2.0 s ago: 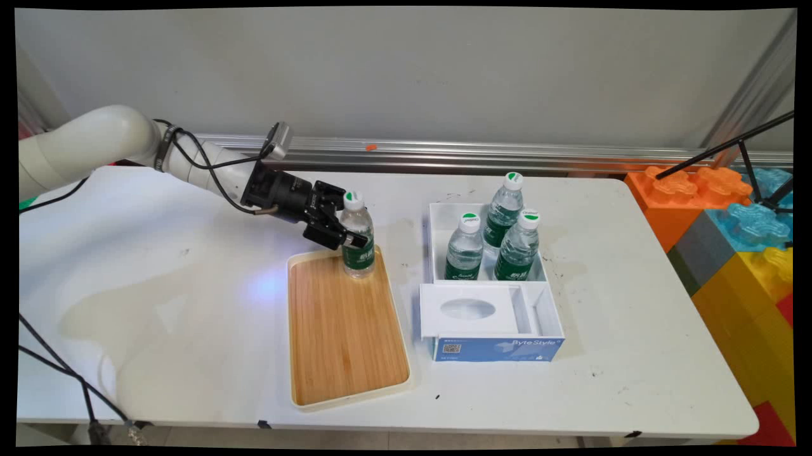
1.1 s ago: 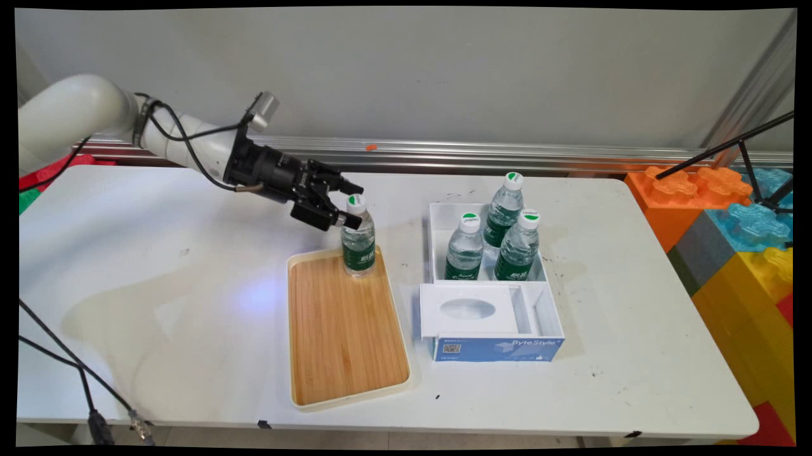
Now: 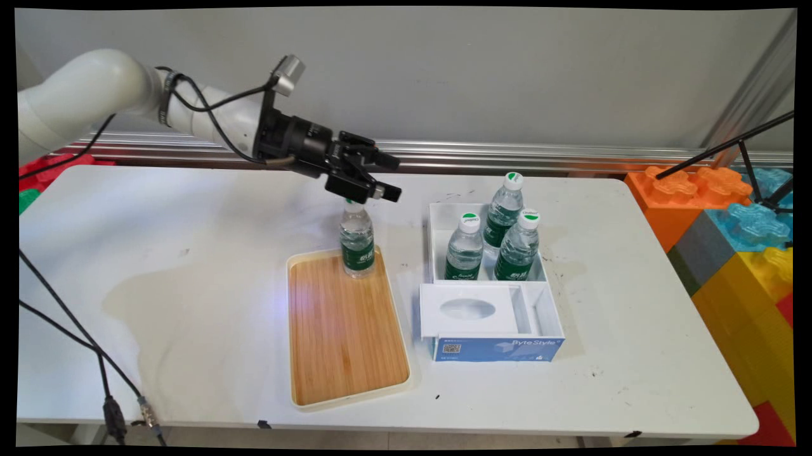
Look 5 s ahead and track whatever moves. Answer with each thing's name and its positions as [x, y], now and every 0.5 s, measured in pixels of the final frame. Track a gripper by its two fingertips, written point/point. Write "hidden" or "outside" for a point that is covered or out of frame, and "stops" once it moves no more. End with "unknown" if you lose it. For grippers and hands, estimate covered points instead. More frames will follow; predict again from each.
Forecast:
black two-finger gripper: [400, 195]/[398, 163] [415, 209]/[415, 176] [431, 224]/[431, 189] [447, 233]/[446, 198] [454, 229]/[453, 194] [459, 218]/[459, 183] [461, 208]/[461, 174] [464, 203]/[464, 170] [475, 204]/[473, 173] [486, 209]/[484, 178] [496, 213]/[492, 184]

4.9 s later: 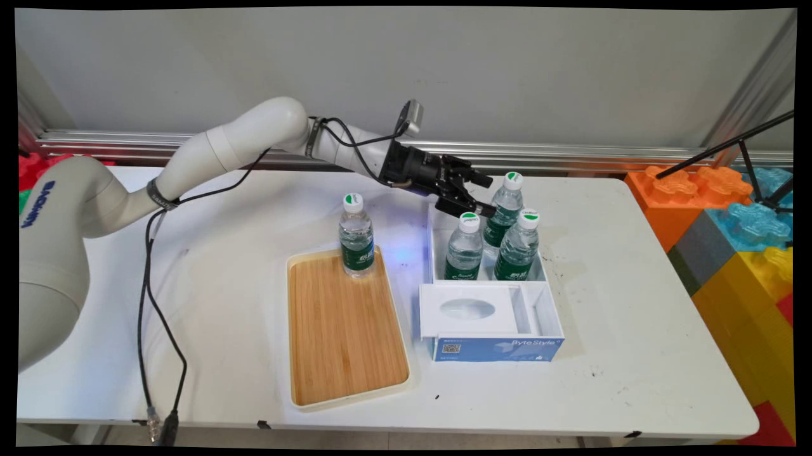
water bottle with green label: [504, 214] [504, 214] [504, 214] [504, 214] [504, 214] [504, 213] [503, 212] [500, 209] [499, 194] [500, 172] [495, 147]
black two-finger gripper: [495, 212]/[491, 182] [500, 216]/[496, 187] [505, 220]/[501, 191] [510, 224]/[507, 195] [513, 222]/[512, 196] [517, 220]/[517, 197] [519, 217]/[519, 197] [519, 212]/[517, 193] [518, 195]/[515, 177] [519, 172]/[516, 154] [515, 148]/[513, 129]

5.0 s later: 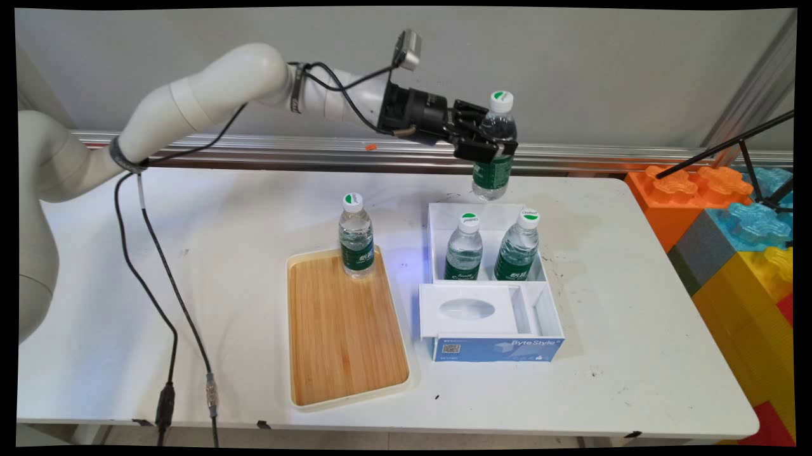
water bottle with green label: [495, 147] [483, 126] [458, 126] [428, 136] [398, 157] [372, 184] [361, 214] [361, 237] [364, 256] [370, 273] [373, 293]
black two-finger gripper: [515, 148]/[513, 129] [503, 127]/[502, 107] [478, 127]/[477, 106] [447, 134]/[449, 114] [416, 156]/[420, 135] [388, 185]/[394, 163] [377, 216]/[385, 195] [377, 241]/[385, 218] [379, 261]/[387, 237] [385, 279]/[393, 254] [389, 299]/[398, 272]

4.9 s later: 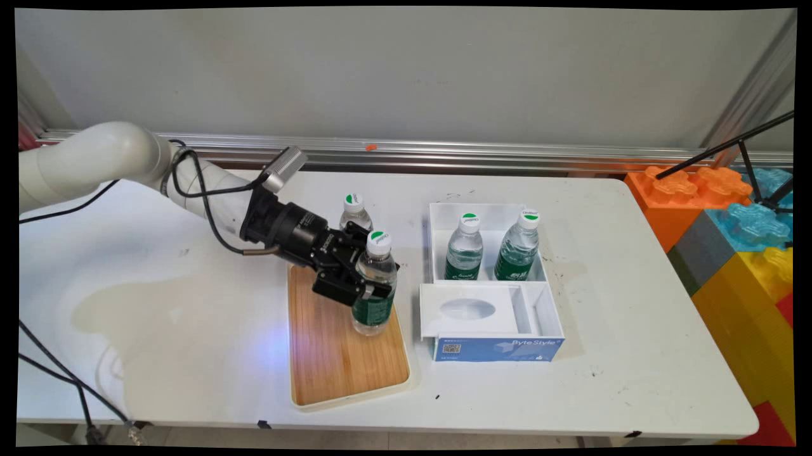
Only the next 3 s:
water bottle with green label: [374, 286] [371, 310] [373, 320] [377, 326] [381, 328] [386, 328] [390, 328]
black two-finger gripper: [390, 293]/[398, 266] [386, 316]/[396, 290] [389, 327]/[399, 300] [391, 334]/[402, 307] [396, 338]/[406, 308] [402, 339]/[412, 304] [406, 339]/[415, 301]

